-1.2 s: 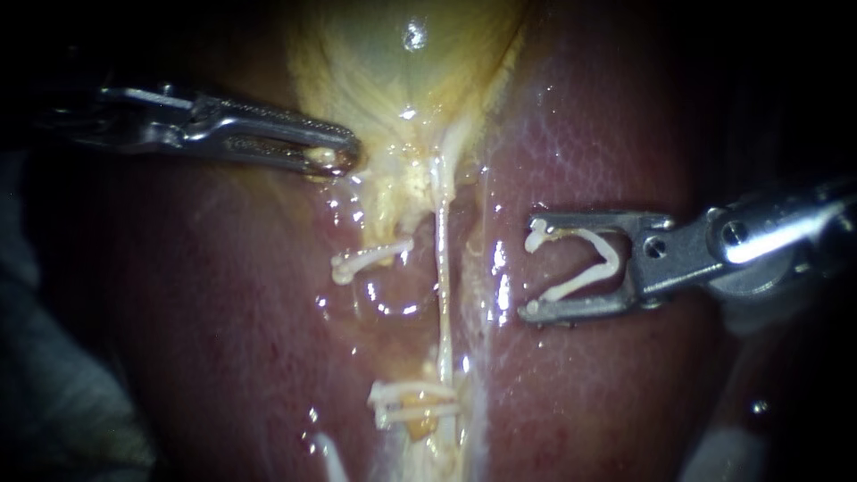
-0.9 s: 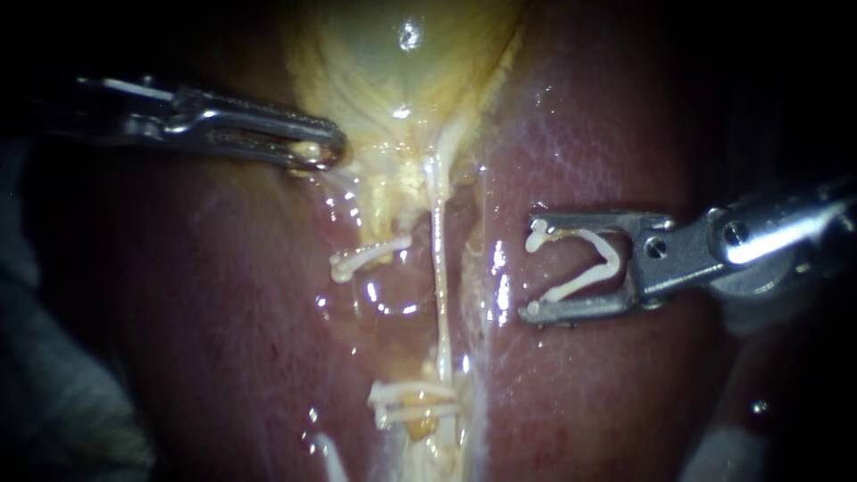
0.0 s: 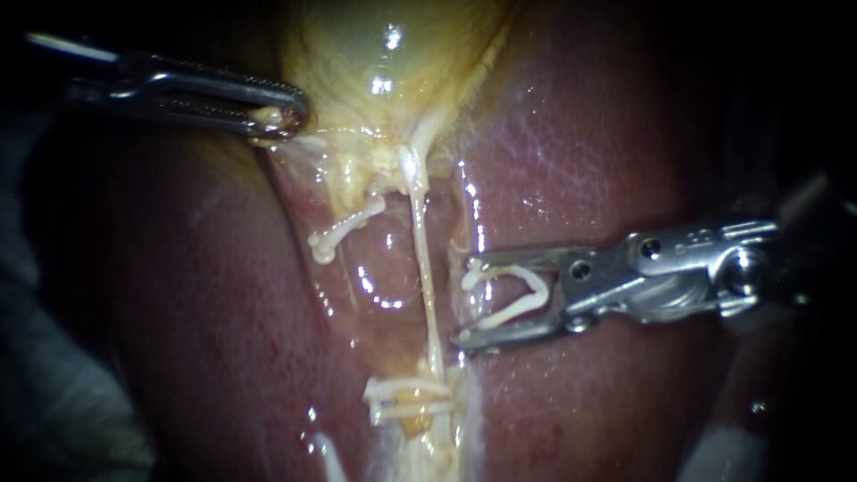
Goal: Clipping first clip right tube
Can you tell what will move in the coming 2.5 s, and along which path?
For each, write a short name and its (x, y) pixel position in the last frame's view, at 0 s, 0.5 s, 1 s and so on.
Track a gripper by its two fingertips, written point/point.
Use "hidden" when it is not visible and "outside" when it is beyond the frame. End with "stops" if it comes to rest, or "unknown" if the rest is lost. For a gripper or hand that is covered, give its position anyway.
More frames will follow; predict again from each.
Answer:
white surgical clip: (509, 295) (462, 318) (424, 339) (423, 346) stops
right gripper: (466, 262)/(455, 343) (422, 288)/(412, 366) (386, 311)/(377, 386) (380, 323)/(371, 385) (374, 336)/(367, 375) (371, 341)/(367, 360)

